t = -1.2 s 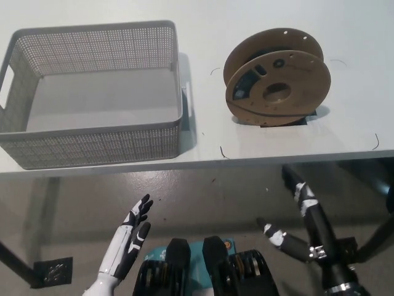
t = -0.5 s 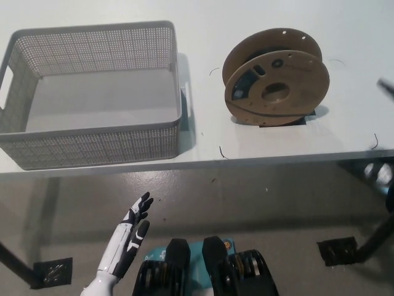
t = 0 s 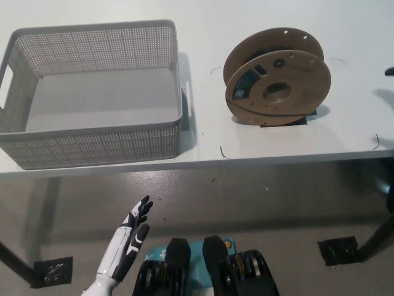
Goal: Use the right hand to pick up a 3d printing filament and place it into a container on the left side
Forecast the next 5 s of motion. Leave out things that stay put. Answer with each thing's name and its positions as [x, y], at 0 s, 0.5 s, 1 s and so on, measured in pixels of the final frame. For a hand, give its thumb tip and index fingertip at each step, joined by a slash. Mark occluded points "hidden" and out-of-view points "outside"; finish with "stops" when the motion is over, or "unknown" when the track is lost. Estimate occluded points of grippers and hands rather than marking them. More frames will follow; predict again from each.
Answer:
brown cardboard filament spool: [277, 77] [277, 77] [277, 77] [276, 77] [274, 77] [269, 75] [267, 71] [266, 76] [251, 70] [234, 28] [182, 2]
left robot hand: [147, 225]/[148, 197] [150, 228]/[151, 199] [153, 234]/[154, 205] [154, 239]/[155, 210] [153, 238]/[155, 208] [153, 235]/[155, 205] stops
right robot hand: [393, 133]/[385, 73] [355, 72]/[337, 33] [290, 42]/[285, 1] [281, 57]/[266, 12] [281, 74]/[257, 29] [269, 71]/[253, 28] [267, 56]/[275, 26] [281, 56]/[293, 53] [282, 58]/[278, 81] [273, 24]/[254, 44] [220, 0]/[206, 7]

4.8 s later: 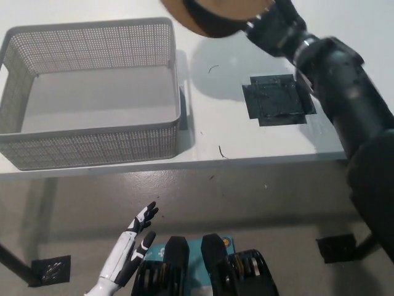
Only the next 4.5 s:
brown cardboard filament spool: [219, 1] [127, 3] [88, 51] [90, 86] [93, 98] stops
left robot hand: [153, 232]/[155, 202] [156, 234]/[157, 203] [160, 232]/[163, 202] [164, 230]/[167, 198] [164, 230]/[168, 199] [164, 231]/[168, 201] [164, 234]/[166, 205] [161, 240]/[164, 212] [152, 240]/[154, 211] [145, 238]/[146, 209]
right robot hand: [259, 0]/[237, 12] [163, 0]/[160, 0] [96, 14]/[117, 7] [91, 54]/[111, 19] outside outside outside [268, 178]/[286, 107] [256, 231]/[275, 153] [245, 268]/[266, 198]

